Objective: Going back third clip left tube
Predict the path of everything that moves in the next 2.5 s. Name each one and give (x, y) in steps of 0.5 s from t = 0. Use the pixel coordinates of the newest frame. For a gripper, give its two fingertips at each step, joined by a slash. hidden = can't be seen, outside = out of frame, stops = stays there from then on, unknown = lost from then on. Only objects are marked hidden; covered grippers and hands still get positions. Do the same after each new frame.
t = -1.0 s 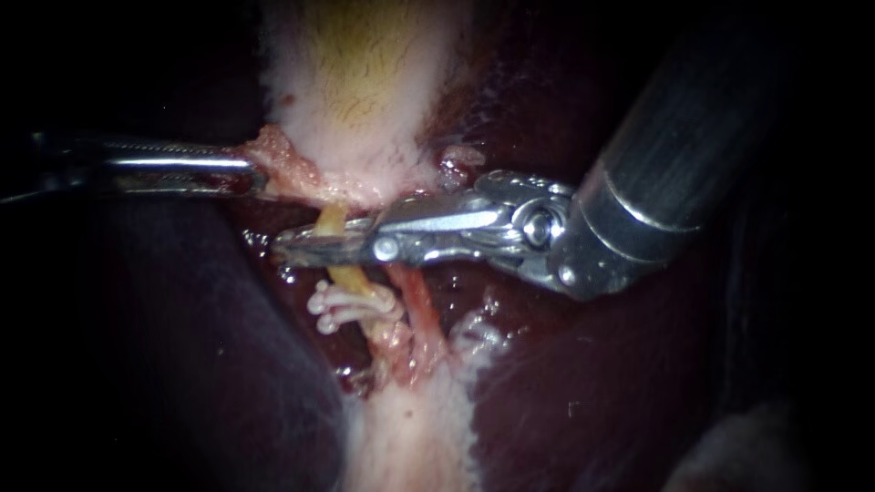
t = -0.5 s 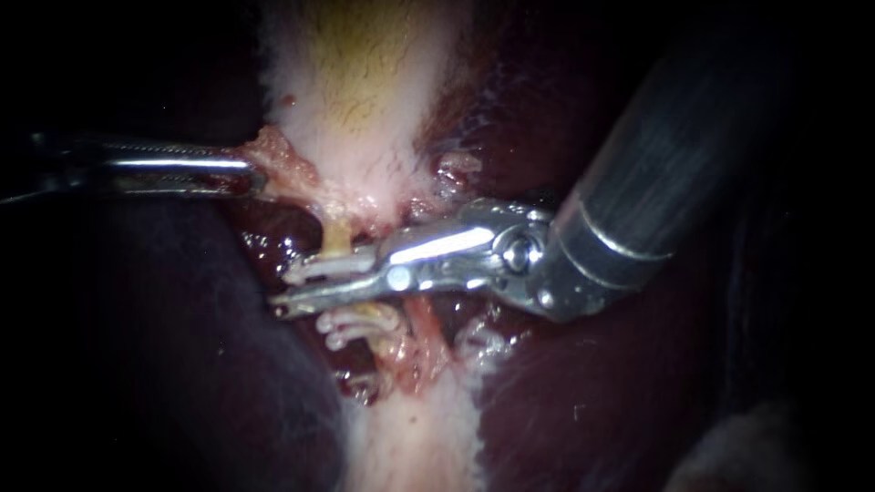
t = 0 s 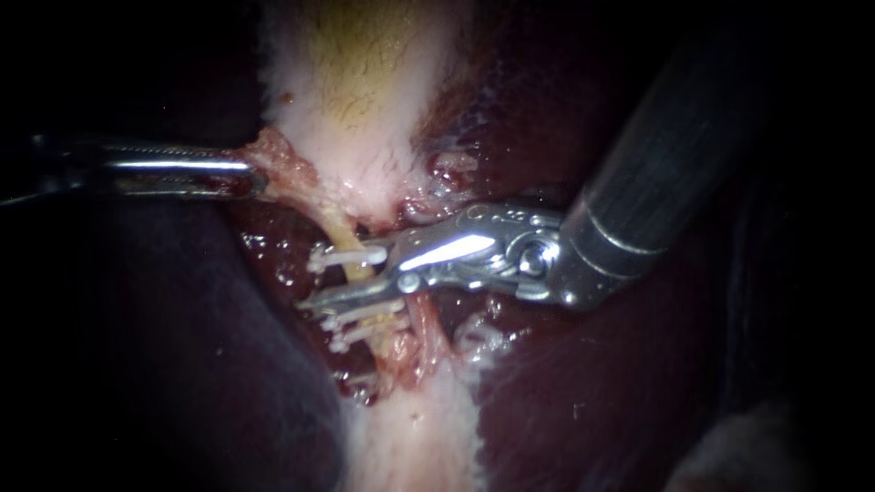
right gripper: (314, 256)/(299, 307) (355, 241)/(344, 312) (496, 224)/(494, 303) (521, 225)/(526, 307) (522, 237)/(524, 322) (525, 239)/(524, 325)

